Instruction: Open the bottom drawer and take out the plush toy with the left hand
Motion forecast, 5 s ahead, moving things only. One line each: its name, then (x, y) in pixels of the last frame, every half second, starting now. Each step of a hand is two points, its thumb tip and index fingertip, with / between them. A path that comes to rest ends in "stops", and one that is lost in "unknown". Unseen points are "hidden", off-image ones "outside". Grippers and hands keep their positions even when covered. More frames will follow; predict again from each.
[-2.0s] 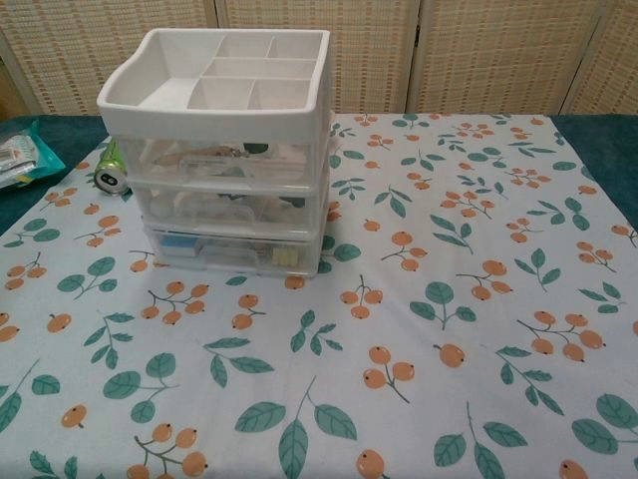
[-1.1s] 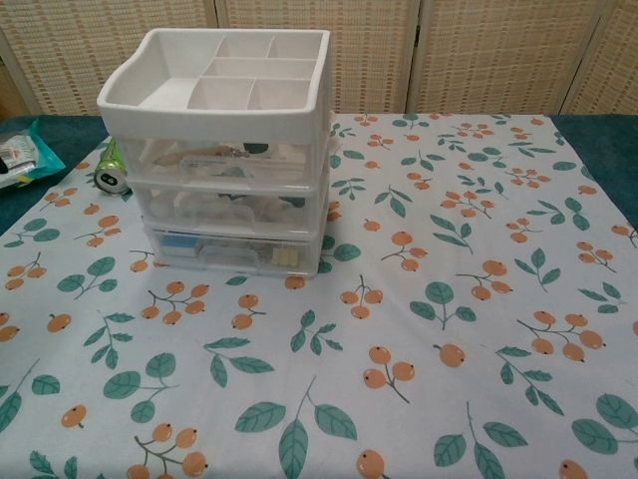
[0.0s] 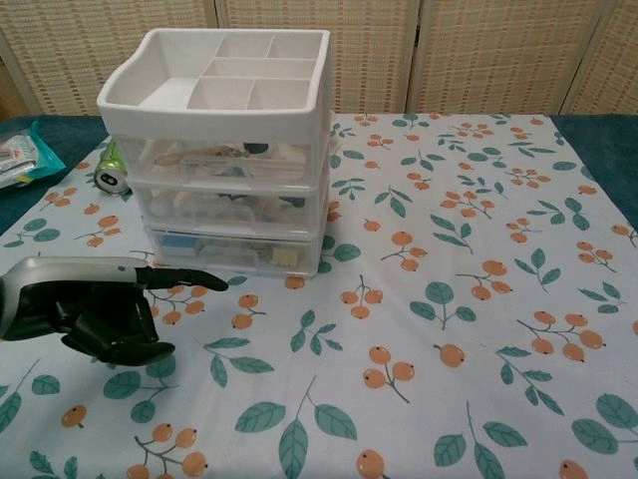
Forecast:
left robot hand: (173, 347)/(226, 287) (210, 325)/(244, 282) (221, 311)/(242, 274) (216, 295)/(232, 263) (226, 294)/(240, 264) (239, 294)/(250, 268) (245, 289)/(255, 267) (252, 285)/(259, 263) (251, 282)/(263, 265) (247, 288)/(262, 273) (241, 297)/(260, 281)

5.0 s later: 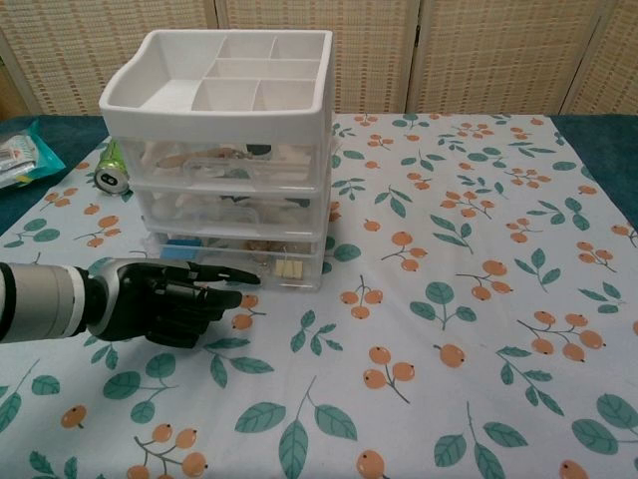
clear plastic bottom drawer: (236, 243) (236, 246) (236, 247) (236, 247) (236, 247) (235, 251) (230, 271) (223, 291) (221, 299) stops
tan plush toy keychain: (262, 228) (262, 231) (262, 233) (262, 233) (262, 233) (262, 237) (260, 257) (257, 277) (255, 284) stops
blue eraser: (181, 250) (179, 254) (179, 255) (179, 255) (179, 255) (178, 260) (169, 286) (160, 308) (155, 317) stops
yellow binder clip: (289, 264) (289, 268) (289, 269) (289, 269) (289, 269) (289, 274) (289, 298) (285, 322) (284, 331) stops
left robot hand: (241, 297)/(260, 281) (239, 305)/(257, 284) (221, 306)/(244, 276) (190, 297)/(232, 242) (209, 294)/(242, 242) (214, 312)/(248, 267) (208, 328)/(244, 297) (197, 346)/(239, 315) (195, 349)/(240, 316) (191, 302)/(238, 273) (201, 261)/(241, 240)

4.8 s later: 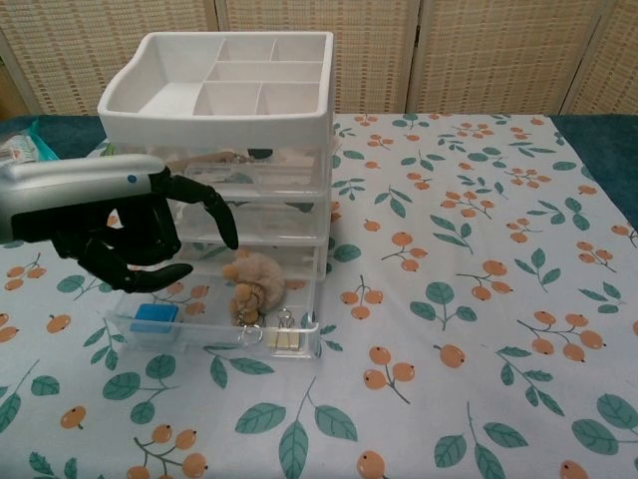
tan plush toy keychain: (255, 285) (255, 285) (255, 285) (255, 285) (255, 285) (255, 285) (255, 285) (251, 286) (241, 286) (236, 278) (223, 250)
left robot hand: (192, 267)/(234, 249) (213, 252)/(252, 227) (222, 266)/(268, 232) (222, 280)/(278, 247) (226, 285)/(283, 256) (230, 290)/(288, 264) (235, 294)/(286, 272) (235, 297)/(276, 277) (225, 304)/(268, 279) (221, 300)/(264, 271) (211, 277)/(250, 239)

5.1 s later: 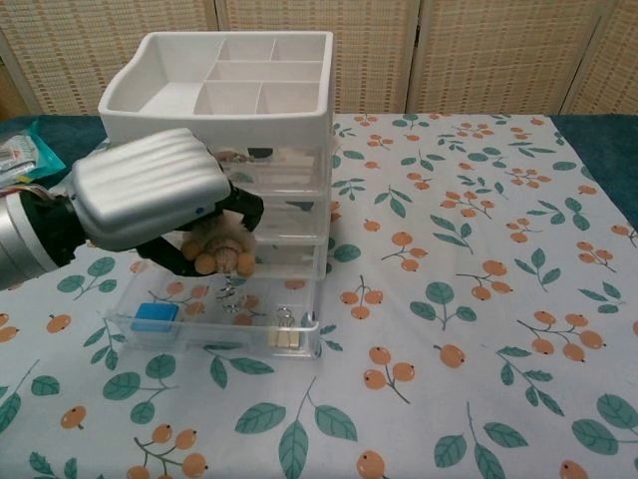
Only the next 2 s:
tan plush toy keychain: (220, 243) (129, 234) (92, 252) (95, 265) (113, 270)
left robot hand: (208, 271)/(247, 232) (127, 262)/(155, 219) (92, 277)/(116, 237) (77, 281)/(114, 229) (75, 279)/(128, 213)

